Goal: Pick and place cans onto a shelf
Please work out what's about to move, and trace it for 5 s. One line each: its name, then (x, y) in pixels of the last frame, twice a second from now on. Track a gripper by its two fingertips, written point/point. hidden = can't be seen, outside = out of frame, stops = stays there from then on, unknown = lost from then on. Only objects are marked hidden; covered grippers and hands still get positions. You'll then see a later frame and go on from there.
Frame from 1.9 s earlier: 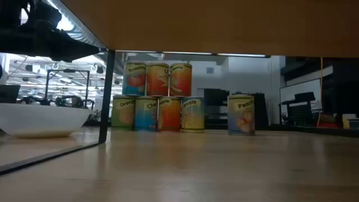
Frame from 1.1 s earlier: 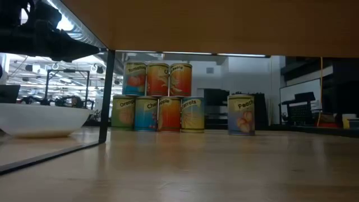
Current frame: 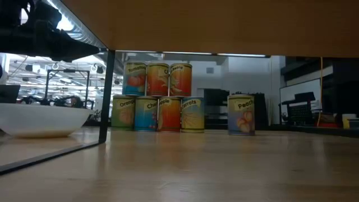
black robot gripper: (99, 49)/(99, 52) (99, 45)/(99, 50) (99, 44)/(99, 51) (100, 46)/(99, 53) (98, 42)/(100, 50) (98, 40)/(100, 49) (98, 40)/(100, 49) (99, 39)/(100, 51) (103, 31)/(101, 45) (114, 29)/(110, 42) (124, 26)/(118, 40)

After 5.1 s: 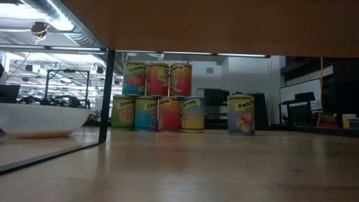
black robot gripper: (126, 25)/(120, 39) (134, 38)/(127, 47) (141, 51)/(134, 56) (143, 59)/(136, 62) (141, 65)/(135, 67) (141, 65)/(135, 67) (140, 65)/(135, 67) (139, 65)/(135, 67) (139, 65)/(135, 67) (140, 61)/(136, 63) (143, 45)/(139, 48)

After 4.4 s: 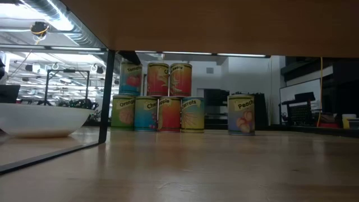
black robot gripper: (140, 64)/(135, 66) (143, 48)/(138, 51) (146, 33)/(141, 36) (149, 17)/(144, 20) outside outside outside outside outside outside outside

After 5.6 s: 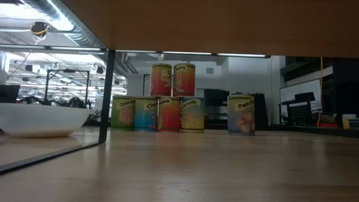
black robot gripper: outside outside outside outside outside (208, 11)/(202, 20) (237, 42)/(232, 48) (244, 72)/(242, 71) (243, 91)/(241, 90) (245, 95)/(242, 93) (245, 95)/(242, 92)

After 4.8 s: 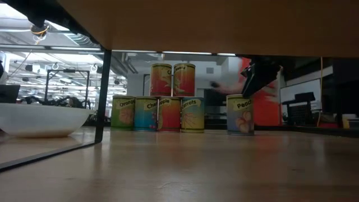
purple peach can: (240, 115) (240, 108) (240, 101) (237, 85) hidden hidden hidden hidden hidden hidden hidden
black robot gripper: (246, 98)/(242, 94) (244, 90)/(241, 87) (242, 83)/(240, 81) (238, 66)/(237, 65) (227, 11)/(225, 11) outside outside outside outside outside outside

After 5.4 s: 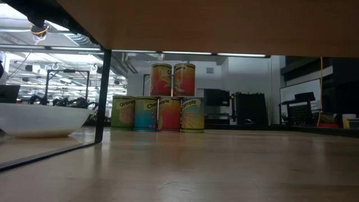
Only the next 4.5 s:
black robot gripper: outside outside outside outside (182, 20)/(179, 27) (182, 30)/(179, 35) (181, 47)/(179, 49) (181, 58)/(178, 57) (180, 61)/(176, 59) (178, 62)/(175, 60)

